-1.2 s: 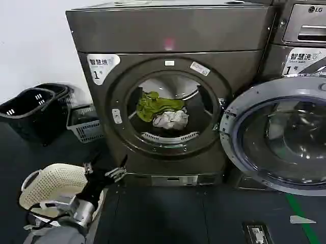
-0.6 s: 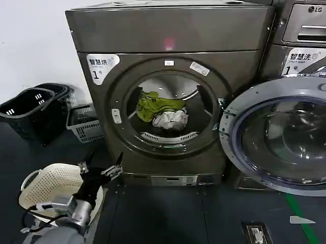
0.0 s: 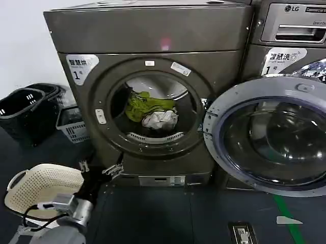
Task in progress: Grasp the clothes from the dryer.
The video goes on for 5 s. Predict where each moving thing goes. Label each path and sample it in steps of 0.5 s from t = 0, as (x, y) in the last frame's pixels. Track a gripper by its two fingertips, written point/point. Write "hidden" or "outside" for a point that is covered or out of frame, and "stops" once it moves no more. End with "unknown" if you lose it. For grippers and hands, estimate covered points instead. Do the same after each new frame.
white patterned garment: (160, 120) (154, 120) (152, 120) (149, 124) (146, 129) (144, 135) (142, 142) (141, 149) (142, 155) stops
left gripper: (95, 149)/(123, 151) (98, 148)/(125, 151) (100, 147)/(127, 151) (100, 147)/(127, 151) (100, 147)/(127, 151) (100, 147)/(127, 151) (99, 147)/(127, 151) (100, 147)/(127, 151) (100, 146)/(128, 150) (106, 143)/(133, 147) (114, 139)/(138, 143)

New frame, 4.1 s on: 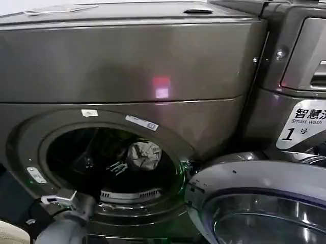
white patterned garment: (142, 156) (141, 155) (140, 155) (140, 155) (140, 155) (141, 156) (142, 156) (143, 154) (142, 144) (134, 134) (134, 136)
left gripper: (100, 145)/(128, 149) (108, 142)/(134, 146) (115, 139)/(139, 143) (122, 138)/(144, 141) (124, 144)/(143, 148) (128, 150)/(142, 153) (133, 150)/(141, 152) (136, 147)/(141, 149) (135, 136)/(140, 137) (129, 127)/(134, 128) (128, 129)/(132, 130)

